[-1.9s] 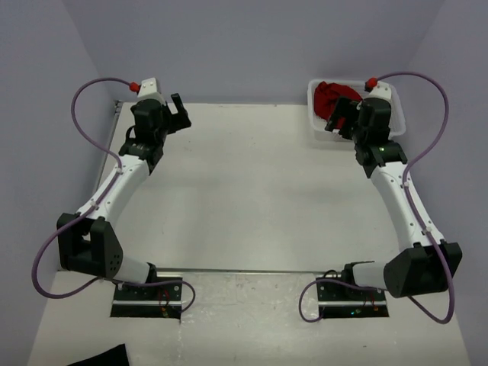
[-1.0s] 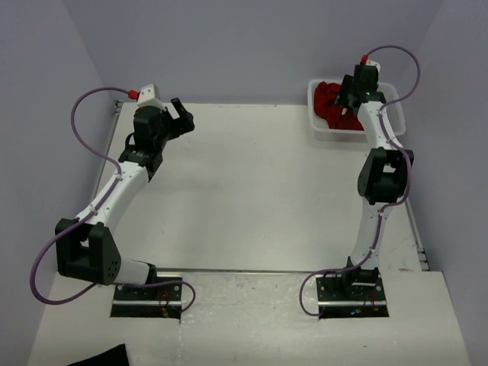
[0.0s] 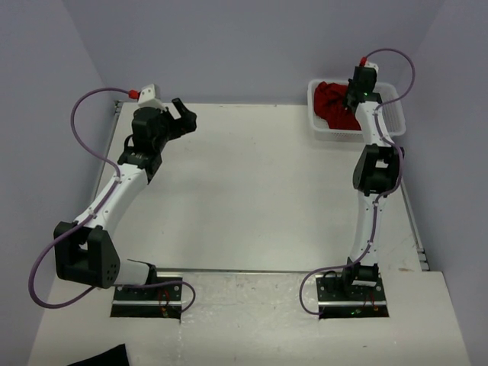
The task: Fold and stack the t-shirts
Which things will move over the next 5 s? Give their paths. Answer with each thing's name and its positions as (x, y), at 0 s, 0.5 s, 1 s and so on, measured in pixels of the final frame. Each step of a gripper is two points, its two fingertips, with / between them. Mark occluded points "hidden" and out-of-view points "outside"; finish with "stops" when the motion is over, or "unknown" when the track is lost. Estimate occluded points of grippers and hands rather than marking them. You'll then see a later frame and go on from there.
red t-shirt: (338, 106) (323, 129) (307, 152) (290, 188) (248, 181) (244, 179) (244, 179) (244, 179) (244, 179) (241, 181) (240, 182)
robot's left gripper: (171, 122)/(195, 115) (174, 129)/(196, 122) (179, 136)/(201, 131) (176, 134)/(198, 130) (175, 136)/(197, 131) (186, 147)/(206, 143) (189, 147)/(210, 143) (190, 147)/(211, 143) (194, 142)/(217, 137) (200, 122)/(221, 120) (207, 122)/(225, 122)
robot's right gripper: (350, 103)/(350, 103) (334, 28)/(334, 28) outside (292, 48)/(292, 48) (217, 103)/(238, 90) (285, 158)/(303, 160) (283, 194)/(297, 202) (283, 201)/(297, 210) (286, 214)/(286, 214) (279, 216)/(279, 216) (275, 221)/(275, 221)

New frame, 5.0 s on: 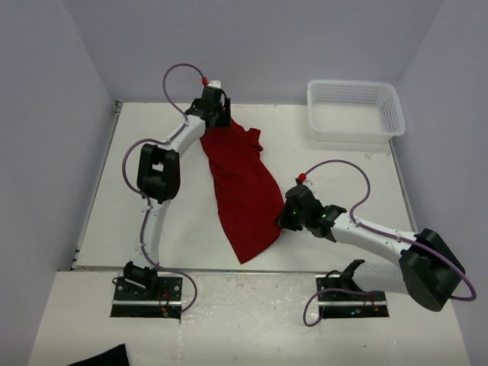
red t-shirt: (240, 182) (240, 183) (235, 158) (228, 131) (222, 153) (228, 174) (234, 175) (238, 175) stops
robot's left gripper: (208, 122)/(226, 122) (223, 129)/(227, 129) (214, 105)/(214, 105) (157, 70)/(157, 70) (128, 88)/(128, 88) (187, 127)/(187, 127) (196, 129)/(196, 129) (176, 118)/(201, 115) (169, 135)/(193, 130) (173, 139)/(196, 135) (174, 138)/(198, 134)
robot's right gripper: (275, 221)/(275, 221) (274, 224)/(274, 224) (282, 210)/(282, 210) (322, 161)/(322, 161) (344, 147)/(344, 147) (307, 169)/(307, 169) (307, 160)/(307, 160) (305, 153)/(330, 156) (311, 194)/(320, 202) (316, 202)/(319, 212) (315, 206)/(317, 215)

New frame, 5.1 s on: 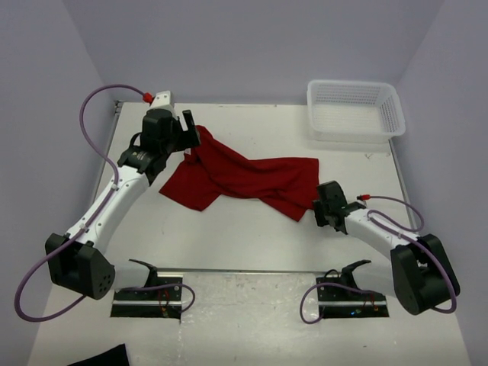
robot's left gripper: (174, 137)/(198, 133) (174, 137)/(198, 133) (173, 138)/(197, 134) (175, 159)/(198, 154) (175, 157)/(197, 152) (177, 155)/(199, 150) (177, 153)/(200, 148) (176, 151)/(200, 147) (159, 187)/(180, 174) (161, 192)/(175, 182) (155, 188)/(168, 180)
robot's right gripper: (315, 206)/(317, 214) (315, 209)/(316, 211) (316, 205)/(316, 205) (309, 192)/(309, 192) (301, 193)/(304, 196) (303, 196)/(309, 201) (313, 201)/(317, 205) (315, 201)/(315, 201) (308, 186)/(308, 186) (305, 187)/(305, 187) (304, 188)/(304, 188)

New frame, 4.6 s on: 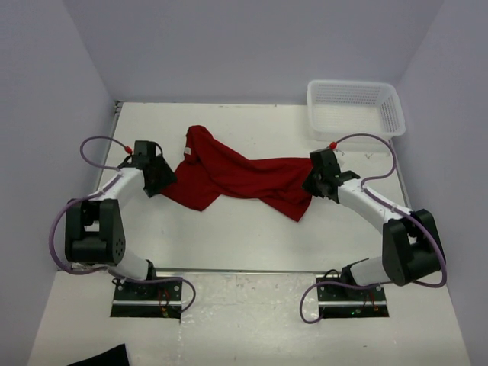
red t-shirt: (238, 175) (238, 175) (238, 175) (238, 176) (238, 170) (234, 155) (208, 155) (216, 168) (227, 146) (204, 124) (194, 122)
robot's left gripper: (160, 191)/(174, 182) (154, 190)/(167, 182) (155, 194)/(165, 188) (160, 190)/(162, 189) (159, 185)/(159, 185) (112, 81)/(112, 81) (83, 69)/(83, 69) (58, 12)/(58, 12) (137, 5)/(137, 5) outside outside
robot's right gripper: (305, 187)/(305, 187) (304, 188)/(304, 188) (304, 187)/(304, 187) (305, 189)/(305, 189) (312, 178)/(312, 178) (338, 93)/(338, 93) (372, 98)/(372, 98) (400, 89)/(400, 89) (305, 35)/(305, 35) (355, 8)/(355, 8) (419, 66)/(419, 66)

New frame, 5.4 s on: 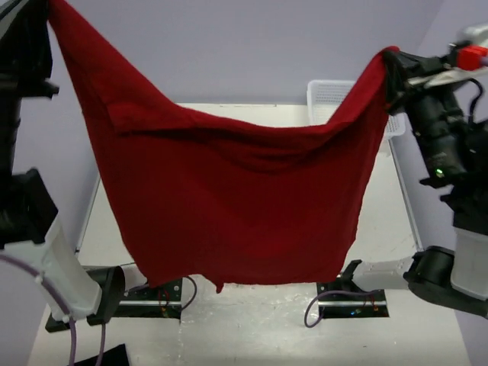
red t-shirt: (221, 181) (217, 119) (209, 62) (193, 114) (206, 151) (205, 103) (179, 67) (217, 139) (222, 160) stops
robot's left gripper: outside outside outside (41, 1)/(41, 1) outside outside outside (168, 166)/(168, 166) (152, 177)/(152, 177) (129, 190)/(129, 190) (132, 168)/(132, 168)
robot's right gripper: (384, 45)/(384, 45) (312, 24)/(312, 24) (334, 4)/(334, 4) (365, 43)/(365, 43) (323, 22)/(323, 22) (313, 20)/(313, 20) (303, 59)/(303, 59) (302, 166)/(302, 166) (317, 199)/(317, 199) (318, 199)/(318, 199) (318, 177)/(318, 177)

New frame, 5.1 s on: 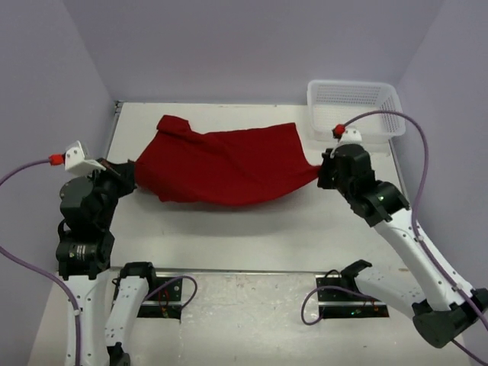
red t-shirt: (222, 162) (225, 153) (212, 149) (217, 136) (223, 124) (220, 158) (214, 207) (212, 167) (220, 96) (201, 160) (233, 174)
robot's left gripper: (132, 162)/(132, 162) (69, 98)/(69, 98) outside outside (120, 32)/(120, 32) (128, 133)/(128, 133) (136, 157)/(136, 157) (141, 93)/(141, 93) (109, 10)/(109, 10) (18, 107)/(18, 107) (134, 31)/(134, 31)
robot's right gripper: (319, 170)/(319, 170) (400, 86)/(400, 86) (335, 13)/(335, 13) (335, 13)/(335, 13) (313, 77)/(313, 77) (314, 167)/(314, 167) (316, 195)/(316, 195) (303, 112)/(303, 112) (329, 43)/(329, 43) (428, 67)/(428, 67) (303, 69)/(303, 69)

